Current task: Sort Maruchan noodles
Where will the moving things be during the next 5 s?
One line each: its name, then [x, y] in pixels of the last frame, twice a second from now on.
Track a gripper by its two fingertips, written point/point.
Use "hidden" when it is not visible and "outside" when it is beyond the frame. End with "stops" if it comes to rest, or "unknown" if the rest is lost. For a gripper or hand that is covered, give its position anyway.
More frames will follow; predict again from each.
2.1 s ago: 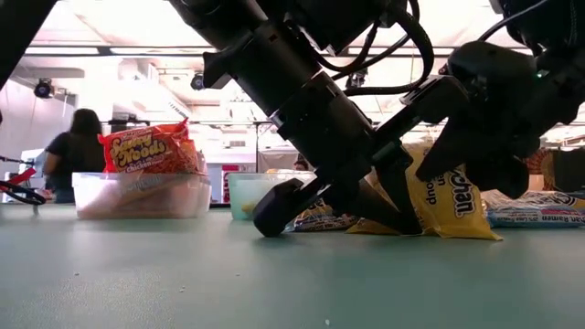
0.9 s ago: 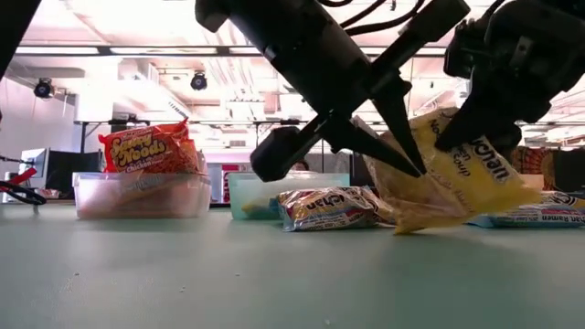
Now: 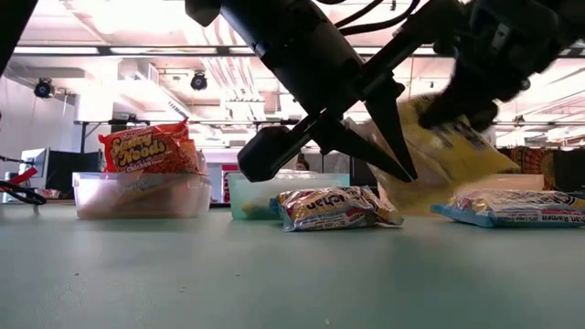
yellow Maruchan noodle packet: [433, 157] [394, 131] [355, 106] [334, 121] [317, 144] [302, 155] [295, 163] [291, 167] stops
robot's left gripper: [411, 174]/[411, 174] [389, 175]/[389, 175] [355, 166]/[355, 166] [322, 166]/[322, 166] [300, 171]/[300, 171] [298, 169]/[298, 169] [299, 168]/[299, 168] [306, 169]/[306, 169] [312, 201]/[312, 201] [328, 198]/[328, 198] [392, 185]/[392, 185]
robot's right gripper: [422, 128]/[422, 128] [369, 76]/[369, 76] [344, 88]/[344, 88] [320, 114]/[320, 114] [305, 139]/[305, 139] [297, 140]/[298, 138] [304, 120]/[307, 117] [343, 110]/[345, 110] [404, 122]/[404, 125] [432, 146]/[431, 147] [434, 148]/[432, 149]

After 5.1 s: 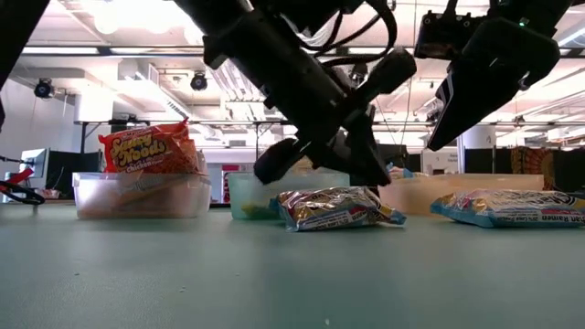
blue Maruchan ramen packet: [339, 208] [349, 205] [369, 206] [397, 211] [397, 213] [400, 211] [409, 210] [407, 208] [423, 212] [431, 214] [431, 214]
robot's left gripper: [388, 179]/[388, 179] [329, 182]/[329, 182] [337, 218]/[337, 218] [443, 164]/[443, 164] [401, 185]/[401, 185] [376, 207]/[376, 207] [428, 145]/[428, 145] [370, 201]/[370, 201] [451, 184]/[451, 184] [433, 183]/[433, 183] [406, 179]/[406, 179]
robot's right gripper: [434, 148]/[432, 149] [437, 152]/[435, 153] [438, 153]/[436, 153] [438, 153]/[436, 154] [450, 160]/[448, 160] [455, 163]/[452, 163] [455, 163]/[452, 163] [455, 164]/[452, 163] [455, 163]/[452, 163] [460, 165]/[457, 165] [463, 164]/[460, 167]

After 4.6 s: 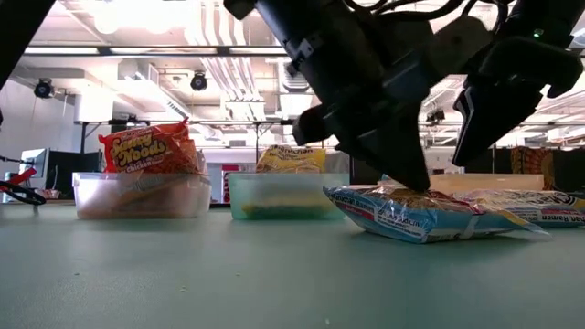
blue Maruchan ramen packet: [431, 214] [431, 214] [429, 210] [423, 205] [421, 204] [421, 204] [419, 200] [416, 195] [414, 190] [415, 188] [415, 163]
blue Maruchan ramen packet: [514, 208] [514, 208] [514, 208] [514, 208] [514, 208] [514, 208] [508, 208] [501, 208] [494, 208] stops
robot's left gripper: [425, 184]/[425, 184] [399, 181]/[399, 181] [376, 193]/[376, 193] [369, 226]/[369, 226] [363, 243]/[363, 243] [360, 253]/[360, 253] [357, 255]/[357, 255] [355, 257]/[355, 257] [355, 257]/[355, 257] [353, 236]/[353, 236] [337, 214]/[337, 214]
robot's right gripper: [460, 165]/[458, 166] [463, 164]/[460, 168] [468, 181]/[467, 192] [459, 170]/[461, 186] [458, 148]/[460, 168] [439, 151]/[452, 180] [416, 179]/[434, 208] [389, 170]/[405, 209] [393, 176]/[402, 200] [398, 187]/[403, 198] [407, 147]/[409, 156]

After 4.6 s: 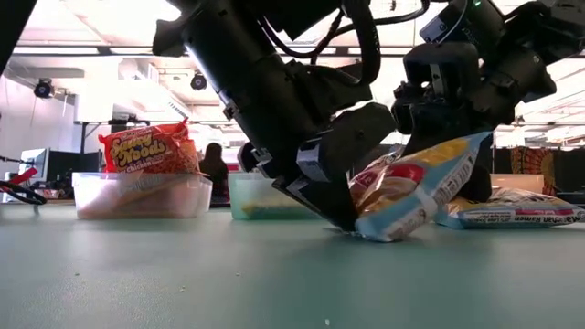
blue Maruchan ramen packet: [415, 187] [415, 157] [416, 126] [423, 116] [442, 136] [461, 156] [467, 171] [465, 182] [464, 189] stops
robot's left gripper: [349, 227]/[349, 227] [334, 215]/[334, 215] [335, 212]/[335, 212] [332, 215]/[332, 215] [332, 214]/[332, 214] [332, 217]/[332, 217] [331, 218]/[331, 218] [331, 218]/[331, 218] [375, 198]/[375, 198] [426, 158]/[426, 158] [425, 157]/[425, 157]
robot's right gripper: [400, 185]/[404, 195] [408, 138]/[410, 147] [403, 114]/[405, 120] [426, 92]/[429, 93] [454, 125]/[452, 124] [455, 152]/[453, 149] [453, 134]/[454, 124] [422, 101]/[430, 100] [436, 111]/[441, 115] [484, 143]/[491, 147] [486, 167]/[498, 173]

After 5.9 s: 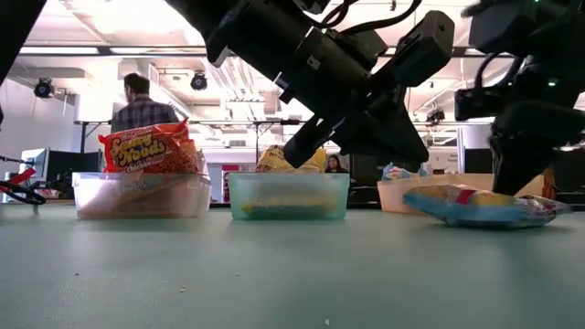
blue Maruchan ramen packet: [484, 207] [487, 209] [487, 209] [487, 209] [471, 209] [489, 211] [489, 211] [486, 210] [473, 206] [462, 202] [457, 201]
robot's left gripper: [424, 154]/[424, 154] [425, 154]/[425, 154] [426, 153]/[426, 153] [425, 153]/[425, 153] [426, 152]/[426, 152] [434, 146]/[434, 146] [440, 162]/[440, 162] [452, 172]/[452, 172] [417, 222]/[417, 222] [403, 231]/[403, 231] [386, 247]/[386, 247]
robot's right gripper: [503, 208]/[501, 206] [476, 193]/[457, 185] [467, 138]/[467, 143] [473, 186]/[479, 189] [481, 214]/[478, 212] [472, 150]/[467, 153] [492, 145]/[490, 148] [493, 146]/[490, 148] [493, 146]/[490, 148] [477, 139]/[476, 145] [448, 146]/[455, 158]

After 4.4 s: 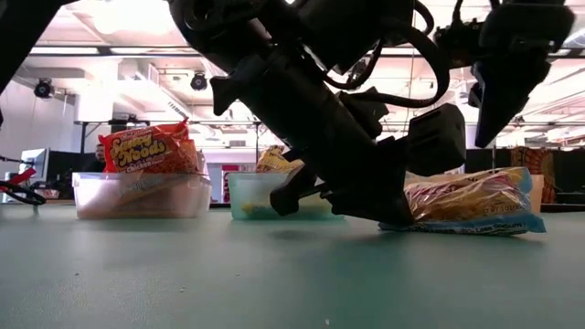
robot's left gripper: [404, 230]/[404, 230] [386, 246]/[386, 246] [386, 249]/[386, 249] [386, 251]/[386, 251] [386, 252]/[386, 252] [386, 251]/[386, 251] [389, 244]/[389, 244] [440, 204]/[440, 204] [416, 190]/[416, 190] [439, 216]/[439, 216] [436, 238]/[436, 238]
robot's right gripper: [484, 141]/[481, 146] [455, 145]/[460, 156] [446, 173]/[458, 186] [443, 189]/[457, 208] [428, 179]/[443, 200] [433, 184]/[445, 202] [437, 190]/[441, 196] [431, 177]/[433, 182] [444, 170]/[445, 173] [450, 178]/[451, 181] [456, 174]/[457, 181]

